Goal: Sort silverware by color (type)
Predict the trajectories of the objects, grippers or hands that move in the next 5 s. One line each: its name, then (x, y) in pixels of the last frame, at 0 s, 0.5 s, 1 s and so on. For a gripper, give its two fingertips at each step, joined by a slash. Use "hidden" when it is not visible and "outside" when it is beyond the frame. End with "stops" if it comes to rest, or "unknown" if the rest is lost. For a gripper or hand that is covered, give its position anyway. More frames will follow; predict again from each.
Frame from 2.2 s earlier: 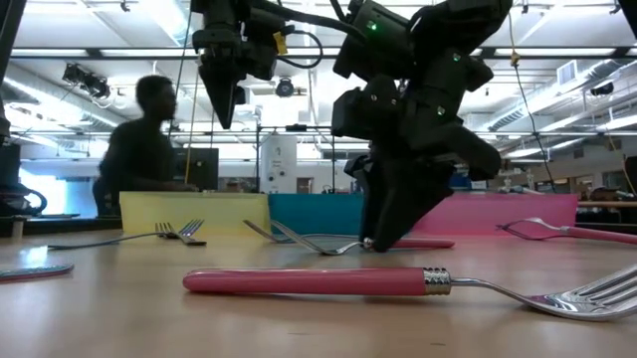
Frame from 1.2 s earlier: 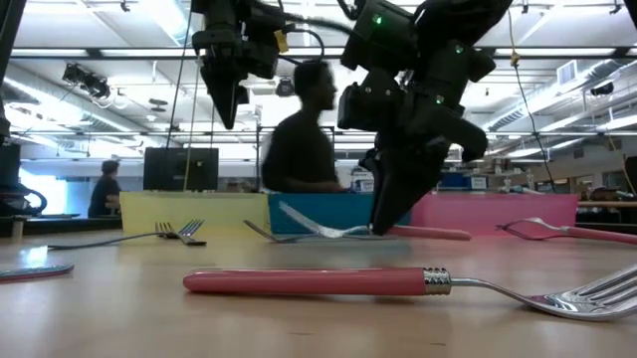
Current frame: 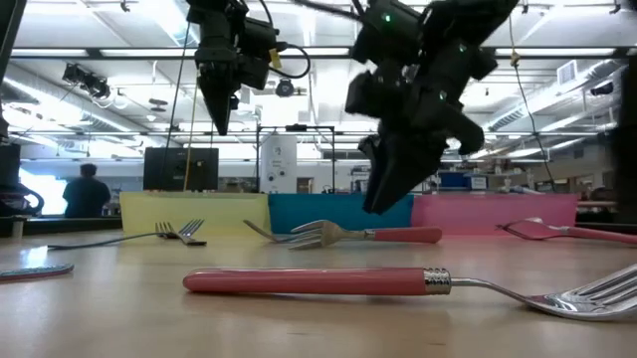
pink-handled fork: (363, 235) (358, 235) (361, 234) (358, 216) (354, 198) (351, 184) hidden hidden hidden hidden hidden
robot's left gripper: (222, 135)/(221, 130) (225, 135)/(224, 131) (226, 135)/(225, 131) (224, 135)/(223, 131) (226, 135)/(225, 131) (222, 146)/(220, 142) (237, 144)/(236, 140) (244, 144)/(243, 140) (246, 144)/(245, 140) (250, 143)/(249, 139) (242, 135)/(241, 129)
robot's right gripper: (379, 209)/(370, 209) (388, 238)/(379, 235) (387, 246)/(385, 246) (365, 188)/(364, 188) (359, 164)/(360, 164) (359, 193)/(359, 192) (359, 202)/(359, 202) (364, 209)/(365, 208) (360, 205)/(360, 205) (360, 199)/(361, 197) (367, 156)/(368, 156)

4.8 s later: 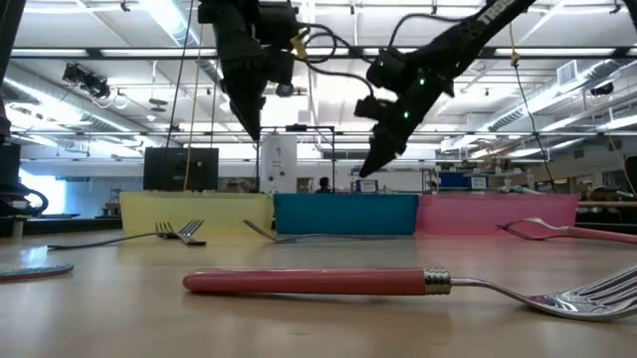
robot's left gripper: (256, 138)/(255, 133) (218, 128)/(216, 120) (184, 175)/(182, 170) (201, 190)/(202, 186) (216, 187)/(214, 182) (221, 186)/(217, 182) stops
robot's right gripper: (361, 173)/(362, 172) (379, 129)/(379, 130) (420, 101)/(418, 106) (506, 127)/(501, 133) (573, 185)/(573, 184) (600, 213)/(602, 212) (553, 213)/(558, 211) (558, 214)/(561, 213) (566, 222)/(570, 219) (556, 231)/(563, 228) (555, 236)/(558, 235)

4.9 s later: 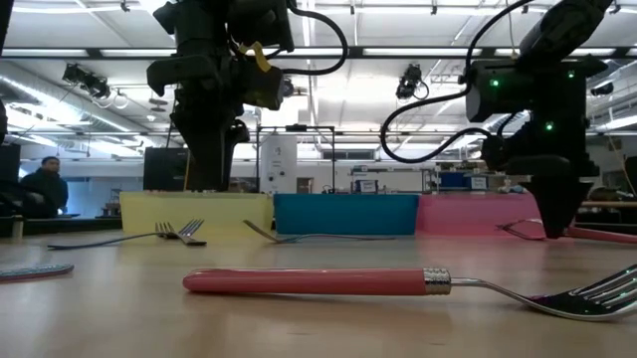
pink-handled fork: (573, 232) (576, 233) (545, 208) (449, 142) (402, 113) (371, 109) (365, 119) (364, 130) (365, 139) (366, 148) hidden
robot's left gripper: (225, 186)/(219, 182) (226, 186)/(220, 182) (237, 183)/(231, 179) (238, 191)/(235, 189) (234, 195)/(232, 194) (231, 195)/(230, 194) (246, 173)/(247, 173) (236, 177)/(237, 175) (225, 197)/(226, 195) (230, 187)/(229, 184) (233, 188)/(232, 185)
robot's right gripper: (553, 237)/(559, 235) (555, 235)/(555, 235) (509, 207)/(509, 207) (427, 134)/(427, 134) (388, 103)/(389, 103) (364, 92)/(364, 92) (353, 122)/(353, 122) (357, 119)/(357, 119) (357, 119)/(357, 119) (354, 136)/(354, 137) (351, 159)/(351, 159)

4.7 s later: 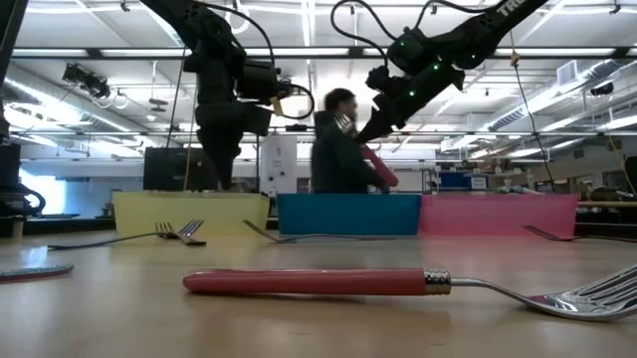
silver fork: (180, 236) (180, 236) (180, 236) (180, 236) (180, 236) (180, 236) (180, 236) (183, 236) (182, 230) (181, 221) (209, 197)
robot's left gripper: (226, 189)/(226, 186) (233, 188)/(232, 185) (233, 188)/(232, 185) (225, 188)/(224, 185) (188, 200)/(184, 196) (189, 213)/(178, 210) (184, 227)/(172, 225) (185, 243)/(172, 243) (181, 244)/(180, 244) (191, 227)/(191, 227) (211, 199)/(211, 199)
robot's right gripper: (357, 140)/(357, 140) (351, 179)/(351, 179) (349, 203)/(349, 203) (347, 198)/(348, 197) (347, 148)/(348, 148) (348, 129)/(348, 130) (352, 134)/(352, 134) (351, 134)/(352, 134) (351, 134)/(351, 134) (352, 133)/(352, 133) (371, 79)/(371, 80)

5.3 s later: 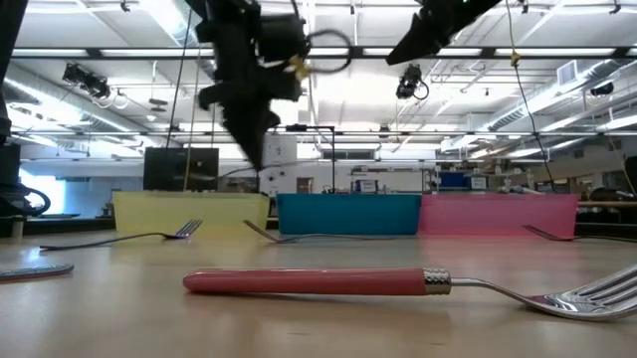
silver fork: (252, 168) (322, 130) (357, 95) (359, 93) (361, 90) (364, 87) (377, 88) (407, 119) (455, 153) (486, 182) hidden
robot's left gripper: (265, 165)/(265, 165) (334, 123)/(334, 123) (368, 82)/(368, 82) (373, 73)/(373, 73) (375, 69)/(375, 69) (375, 68)/(375, 68) (375, 68)/(375, 68) (355, 95)/(357, 95) (319, 122)/(320, 124) (318, 123)/(320, 124) (311, 128)/(311, 130)
robot's right gripper: (388, 60)/(389, 62) (412, 61)/(411, 67) (413, 80)/(414, 84) (384, 69)/(388, 73) (377, 55)/(382, 59) (379, 57)/(382, 59) (382, 59)/(383, 59) (409, 98)/(410, 98) (450, 143)/(450, 143) (480, 172)/(480, 171) (478, 207)/(478, 206)

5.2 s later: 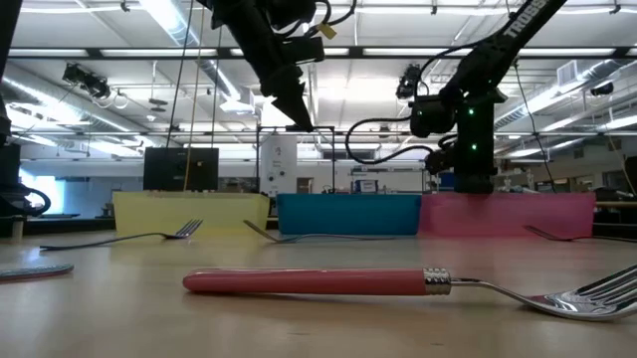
silver fork: (317, 235) (317, 235) (317, 235) (317, 235) (317, 235) (317, 235) (317, 235) (316, 235) (314, 235) (286, 207) (261, 153)
robot's left gripper: (310, 128)/(311, 130) (308, 130)/(309, 131) (299, 136)/(299, 137) (296, 146)/(297, 146) (314, 159)/(316, 156) (329, 181)/(332, 178) (329, 226)/(334, 225) (325, 242)/(330, 242) (321, 246)/(321, 246) (297, 212)/(297, 212) (274, 154)/(274, 154)
robot's right gripper: (476, 215)/(476, 214) (470, 210)/(471, 207) (473, 208)/(474, 203) (456, 163)/(458, 158) (440, 131)/(443, 128) (438, 133)/(442, 131) (436, 132)/(440, 131) (436, 132)/(439, 131) (436, 132)/(439, 130) (436, 132)/(439, 131) (441, 136)/(444, 134)

